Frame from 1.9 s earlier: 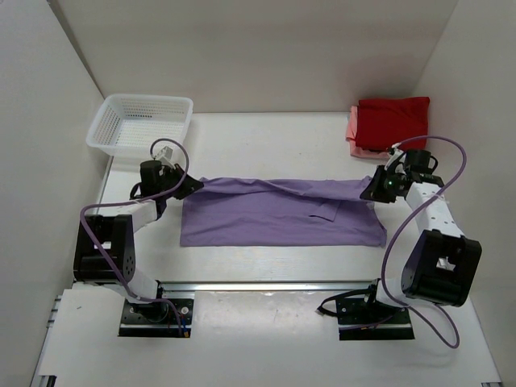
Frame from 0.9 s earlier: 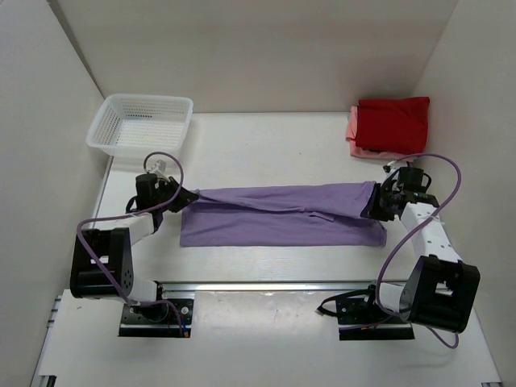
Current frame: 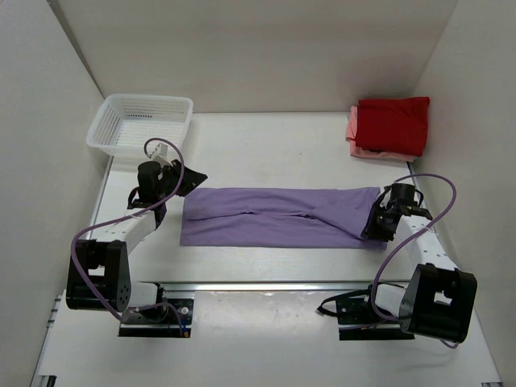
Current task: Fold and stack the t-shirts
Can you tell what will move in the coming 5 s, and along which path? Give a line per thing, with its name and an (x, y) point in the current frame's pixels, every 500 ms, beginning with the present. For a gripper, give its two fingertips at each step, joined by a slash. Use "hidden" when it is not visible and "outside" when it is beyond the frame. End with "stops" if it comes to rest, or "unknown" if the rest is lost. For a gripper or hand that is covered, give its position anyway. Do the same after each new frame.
purple t-shirt: (281, 218) (281, 218) (283, 221) (262, 220) (262, 218) (262, 218) (267, 213) (270, 207) (271, 202) (274, 199) (275, 199)
robot's left gripper: (204, 178)/(206, 176) (224, 202)/(227, 201) (232, 222)/(234, 222) (242, 254)/(243, 254) (253, 160)/(254, 159) (283, 172)/(283, 172) (281, 164)/(281, 163) (263, 151)/(263, 151) (249, 142)/(250, 142) (244, 140)/(244, 140) (243, 123)/(245, 122)
robot's right gripper: (363, 234)/(367, 236) (359, 201)/(373, 206) (335, 212)/(341, 214) (285, 162)/(292, 163) (307, 130)/(315, 131) (273, 231)/(275, 231) (274, 241)/(275, 241) (292, 231)/(294, 231) (291, 224)/(294, 224) (296, 218)/(300, 218) (282, 198)/(304, 191)

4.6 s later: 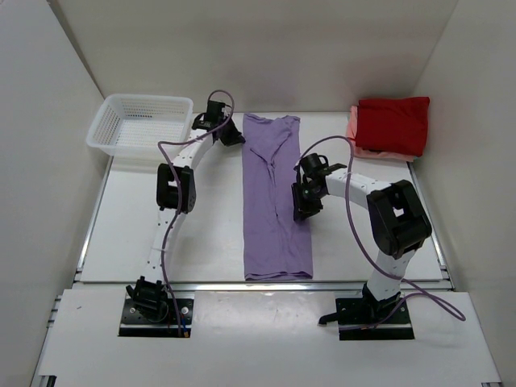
purple t-shirt: (275, 199) (275, 199) (276, 199) (276, 199) (276, 199) (276, 199) (275, 197) (272, 177) (271, 172) stops
robot's left gripper: (243, 139)/(243, 139) (245, 129)/(248, 128) (229, 251)/(238, 250) (244, 268)/(255, 266) (243, 275)/(253, 273) (251, 272)/(252, 272) (248, 261)/(249, 261) (244, 203)/(245, 203) (244, 184)/(244, 184) (245, 158)/(250, 153) (230, 191)/(238, 185)
robot's right gripper: (296, 218)/(300, 218) (289, 193)/(308, 188) (316, 253)/(331, 256) (306, 272)/(320, 276) (305, 276)/(313, 278) (311, 281)/(311, 281) (311, 271)/(311, 271) (303, 214)/(303, 214) (300, 190)/(300, 190) (296, 164)/(305, 168) (296, 199)/(309, 202)

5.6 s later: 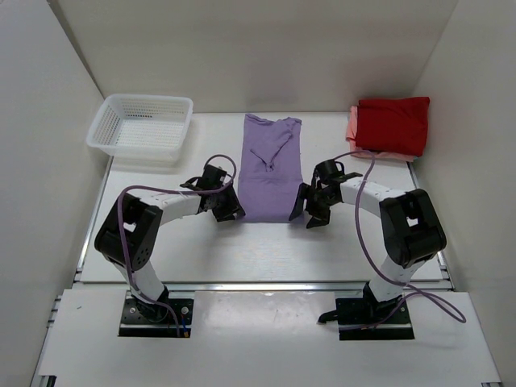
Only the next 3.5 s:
purple t-shirt: (271, 171) (271, 171) (272, 205) (278, 214) (278, 197) (277, 186) stops
robot's left gripper: (234, 218)/(245, 212) (243, 218)/(244, 217) (243, 257)/(243, 257) (246, 253)/(246, 253) (245, 187)/(245, 187) (230, 139)/(233, 133) (258, 156)/(260, 154) (252, 177)/(253, 175)
robot's right gripper: (291, 219)/(305, 225) (295, 221)/(295, 221) (304, 258)/(304, 258) (313, 269)/(313, 269) (310, 196)/(310, 196) (308, 142)/(321, 149) (300, 160)/(316, 166) (284, 172)/(302, 175)

